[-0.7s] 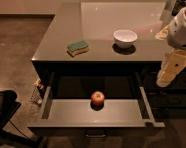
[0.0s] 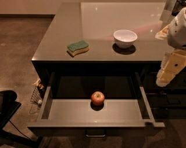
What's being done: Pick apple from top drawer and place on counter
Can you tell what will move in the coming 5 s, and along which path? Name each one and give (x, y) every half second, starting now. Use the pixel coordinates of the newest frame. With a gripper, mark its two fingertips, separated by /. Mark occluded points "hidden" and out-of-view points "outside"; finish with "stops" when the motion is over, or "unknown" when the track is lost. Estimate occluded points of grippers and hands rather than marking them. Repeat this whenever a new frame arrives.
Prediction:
red apple: (98, 98) (98, 98) (98, 98) (98, 98) (98, 98) (98, 98) (98, 98) (98, 98) (97, 97) (96, 96) (95, 95)
robot gripper: (156, 37)/(160, 85) (143, 57)/(145, 99) (131, 68)/(130, 107) (119, 75)/(114, 111) (107, 82)/(99, 115) (100, 79)/(91, 110) (98, 77)/(89, 104) (101, 79)/(94, 107) (99, 84)/(93, 105) (96, 88)/(91, 103) (94, 86)/(91, 102)

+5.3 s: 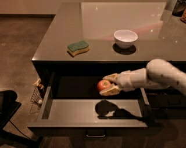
red apple: (104, 86) (124, 66) (135, 49) (126, 27) (115, 12) (112, 10) (107, 10) (97, 12) (86, 19) (81, 29) (79, 32)
robot gripper: (104, 78)/(101, 93) (123, 57)/(120, 72) (134, 39)/(132, 55) (125, 18)/(122, 31) (113, 4)/(108, 14) (111, 3)/(105, 12) (105, 3)/(100, 11) (94, 7)/(90, 13) (82, 15)/(78, 21) (77, 25)/(74, 30) (75, 28)/(72, 33)

